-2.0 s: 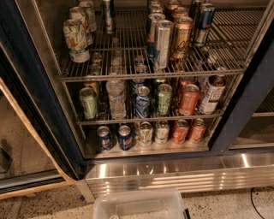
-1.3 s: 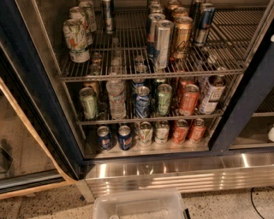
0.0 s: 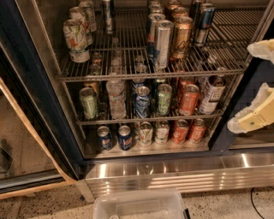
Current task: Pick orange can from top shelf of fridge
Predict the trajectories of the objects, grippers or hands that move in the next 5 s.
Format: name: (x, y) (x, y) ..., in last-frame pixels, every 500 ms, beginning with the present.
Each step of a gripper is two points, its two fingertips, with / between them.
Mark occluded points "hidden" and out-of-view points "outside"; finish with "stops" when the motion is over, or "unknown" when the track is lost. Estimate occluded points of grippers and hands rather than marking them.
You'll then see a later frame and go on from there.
robot gripper: (229, 126)/(249, 48) (219, 121)/(244, 45) (207, 119)/(238, 48) (189, 107)/(234, 44) (181, 96)/(236, 41) (173, 89)/(231, 40) (165, 82)/(225, 40) (161, 71)/(224, 39) (155, 63)/(218, 36) (154, 60)/(217, 36) (156, 61)/(219, 37)

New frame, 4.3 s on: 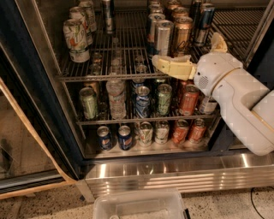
robot gripper: (154, 59)/(216, 35) (156, 61)/(219, 37) (158, 62)/(221, 39) (160, 61)/(225, 39) (163, 50)/(225, 40) (167, 43)/(227, 42) (171, 43)/(238, 39) (175, 47)/(245, 37) (179, 46)/(243, 35) (183, 42)/(235, 33) (188, 39)/(228, 31)

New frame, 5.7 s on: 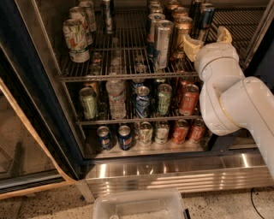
robot gripper: (186, 37)/(222, 29) (179, 39)/(220, 30) (176, 41)/(214, 31) (173, 41)/(211, 32) (174, 40)/(212, 31) (174, 39)/(212, 31) (174, 35)/(208, 30) (174, 35)/(206, 29) (173, 32)/(200, 27) (173, 32)/(199, 27) (173, 32)/(197, 27)

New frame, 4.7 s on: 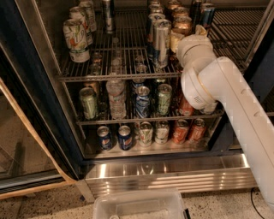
orange can: (181, 38) (181, 37) (181, 37) (181, 37) (183, 38) (186, 39) (190, 39) (194, 38) (196, 36) (198, 35) (202, 36)
robot gripper: (173, 32)/(199, 27) (173, 32)/(196, 27) (173, 32)/(195, 27) (173, 32)/(194, 27) (173, 32)/(197, 28) (175, 33)/(201, 29) (178, 33)/(205, 28) (182, 31)/(209, 26) (184, 29)/(213, 24) (186, 28)/(216, 22) (189, 29)/(220, 23)

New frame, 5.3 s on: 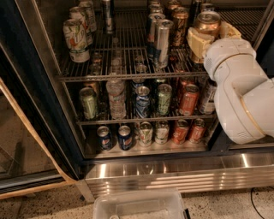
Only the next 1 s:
orange can: (205, 38) (208, 41) (215, 46)
robot gripper: (191, 30)/(223, 24) (194, 33)/(228, 27) (199, 39)/(236, 32)

